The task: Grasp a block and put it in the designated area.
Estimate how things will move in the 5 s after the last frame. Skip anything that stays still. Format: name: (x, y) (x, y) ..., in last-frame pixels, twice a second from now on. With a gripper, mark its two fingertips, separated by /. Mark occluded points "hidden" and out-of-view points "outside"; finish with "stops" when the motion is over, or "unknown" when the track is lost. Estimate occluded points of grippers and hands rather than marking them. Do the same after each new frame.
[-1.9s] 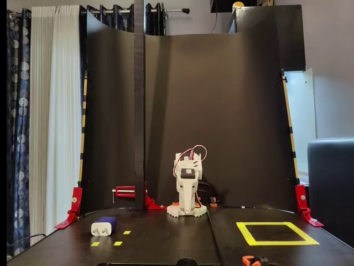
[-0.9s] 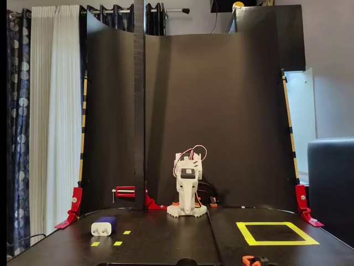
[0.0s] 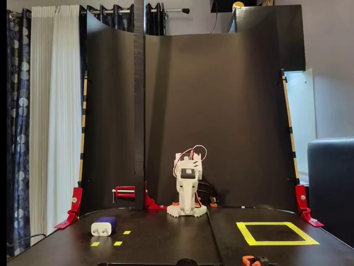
gripper: (189, 213)/(189, 213) (189, 213)/(189, 213) (188, 211)/(188, 211) (189, 180)/(189, 180) (181, 189)/(182, 189) (159, 188)/(160, 188) (135, 193)/(136, 193) (111, 203)/(112, 203) (100, 211)/(100, 211) (96, 213)/(112, 213) (95, 215)/(119, 215)

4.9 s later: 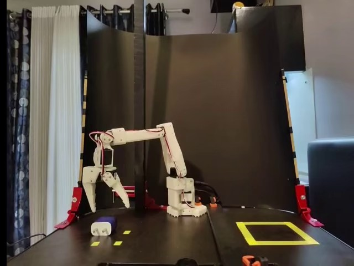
purple and white charger block: (103, 226) (103, 226) (102, 226) (99, 226) (107, 211) (140, 212) (172, 213) (204, 213) (234, 212) (256, 211) (266, 211)
gripper: (95, 213)/(119, 214) (90, 230)/(114, 230) (89, 234)/(107, 235) (91, 234)/(105, 234) (100, 217)/(115, 217) (113, 215)/(128, 215) (147, 222)/(164, 223) (202, 220)/(219, 220) (233, 218)/(249, 218) (249, 218)/(264, 218) (259, 220)/(274, 219)

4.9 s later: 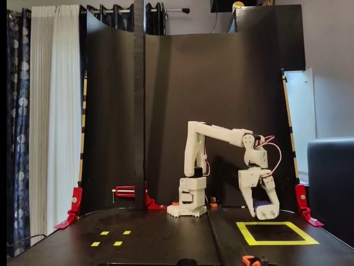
purple and white charger block: (266, 210) (266, 217) (267, 224) stops
gripper: (257, 218)/(273, 217) (259, 232)/(275, 232) (259, 235)/(274, 235) (256, 233)/(279, 234) (256, 220)/(280, 219) (255, 200)/(270, 197) (242, 185)/(242, 185) (197, 162)/(197, 162) (180, 159)/(180, 159) (185, 172)/(185, 172) (192, 199)/(192, 199)

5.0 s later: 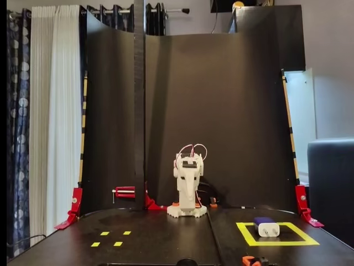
gripper: (192, 199)/(192, 199) (193, 212)/(193, 212) stops

